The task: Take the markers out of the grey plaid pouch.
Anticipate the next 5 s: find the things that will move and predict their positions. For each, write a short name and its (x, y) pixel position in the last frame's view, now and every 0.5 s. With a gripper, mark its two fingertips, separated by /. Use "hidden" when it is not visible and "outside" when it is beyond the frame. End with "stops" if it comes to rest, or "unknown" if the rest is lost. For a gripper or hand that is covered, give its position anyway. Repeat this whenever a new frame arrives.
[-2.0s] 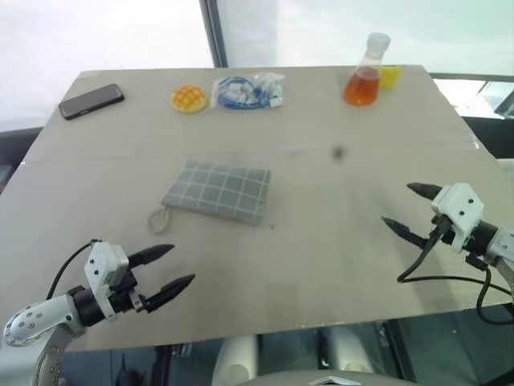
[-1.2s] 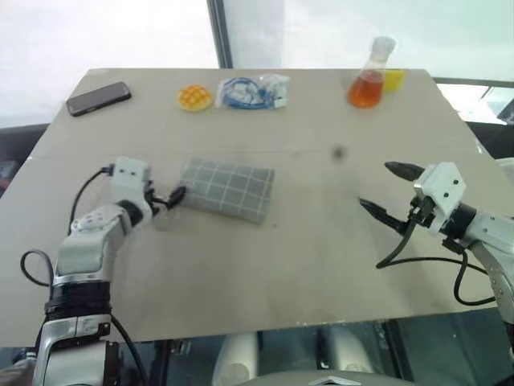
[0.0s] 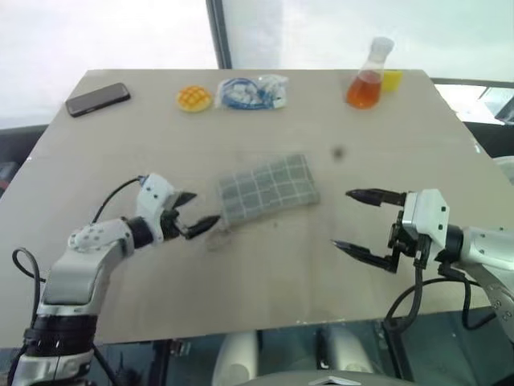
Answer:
grey plaid pouch: (267, 191) (274, 190) (287, 187) (296, 179) (300, 175) (309, 169) (307, 166) stops
left gripper: (197, 195)/(221, 217) (190, 181)/(198, 218) (252, 177)/(253, 209) (267, 191)/(264, 200) (274, 189)/(271, 195) (289, 169)/(287, 175) (281, 162)/(280, 169) (273, 158)/(273, 163) stops
right gripper: (345, 193)/(332, 241) (344, 201)/(331, 249) (347, 200)/(332, 249) (355, 198)/(333, 240) (347, 194)/(325, 234) (314, 188)/(291, 209) (341, 181)/(339, 184) (337, 179)/(332, 184) (318, 175)/(309, 181) (315, 172)/(311, 176) (318, 171)/(316, 173)

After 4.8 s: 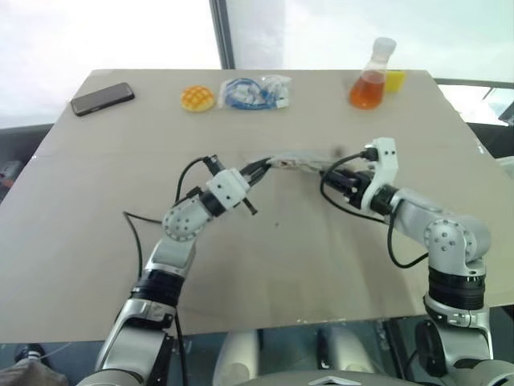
left gripper: (271, 158)/(271, 164) (271, 158)/(271, 164) (271, 158)/(271, 163) (271, 158)/(271, 164) (270, 160)/(270, 165) (267, 162)/(268, 167) (267, 162)/(267, 167) (266, 161)/(267, 167) (267, 161)/(268, 166) (266, 165)/(267, 170) (264, 169)/(266, 174)
right gripper: (321, 170)/(320, 173) (313, 171)/(311, 174) (304, 172)/(302, 175) (316, 169)/(314, 173) (348, 168)/(346, 170) (357, 177)/(356, 179) (373, 182)/(371, 185) (352, 178)/(350, 181) (324, 171)/(321, 175) (314, 171)/(310, 175) (304, 170)/(298, 176)

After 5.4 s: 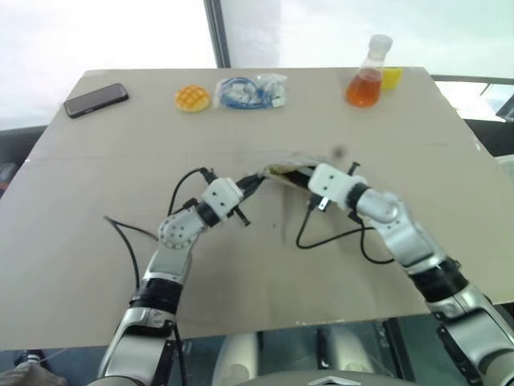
grey plaid pouch: (307, 173) (303, 174) (307, 174) (312, 174) (318, 174) (310, 190) (305, 196) (293, 191) (301, 174) (307, 177) (309, 183)
green highlighter marker: (318, 177) (370, 180) (408, 188) (405, 190) (403, 193) stops
left gripper: (263, 172)/(265, 177) (262, 168)/(264, 171) (264, 168)/(267, 172) (270, 173)/(272, 176) (277, 178)/(278, 181) (274, 200)/(276, 203) (277, 212)/(279, 216) (282, 215)/(284, 218) (272, 185)/(274, 188) (271, 185)/(273, 188) (272, 192)/(273, 195)
right gripper: (296, 170)/(289, 176) (366, 171)/(361, 178) (396, 174)/(391, 180) (374, 169)/(370, 175) (351, 163)/(349, 170) (324, 183)/(322, 189) (304, 195)/(301, 202) (296, 184)/(293, 191) (326, 166)/(325, 173) (327, 161)/(326, 168) (323, 167)/(320, 175)

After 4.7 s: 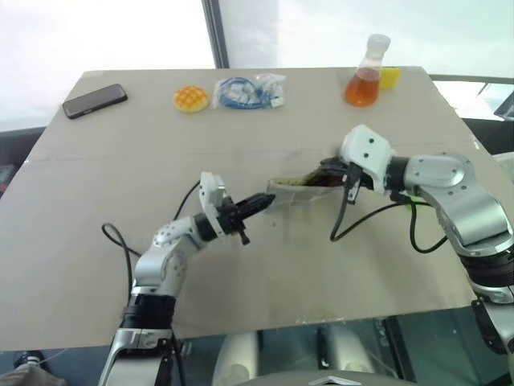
grey plaid pouch: (310, 183) (309, 183) (312, 192) (310, 202) (308, 205) (304, 197) (297, 185) (275, 164) (251, 155) (228, 146) (224, 148)
black marker with red cap: hidden hidden hidden (313, 211) hidden (322, 188) (343, 159) (410, 100) hidden hidden (429, 197)
left gripper: (274, 194)/(275, 197) (271, 191)/(272, 194) (272, 198)/(274, 201) (267, 205)/(269, 208) (268, 210)/(270, 214) (267, 199)/(269, 203) (259, 186)/(261, 189) (235, 169)/(237, 172) (207, 154)/(210, 157) (180, 140)/(184, 143) (197, 162)/(200, 166)
right gripper: (320, 162)/(319, 169) (324, 171)/(321, 178) (309, 187)/(301, 195) (317, 198)/(311, 212) (306, 201)/(303, 213) (309, 190)/(307, 198) (341, 151)/(339, 156) (408, 96)/(403, 104) (392, 120)/(380, 135) (377, 145)/(357, 166) (359, 191)/(340, 214)

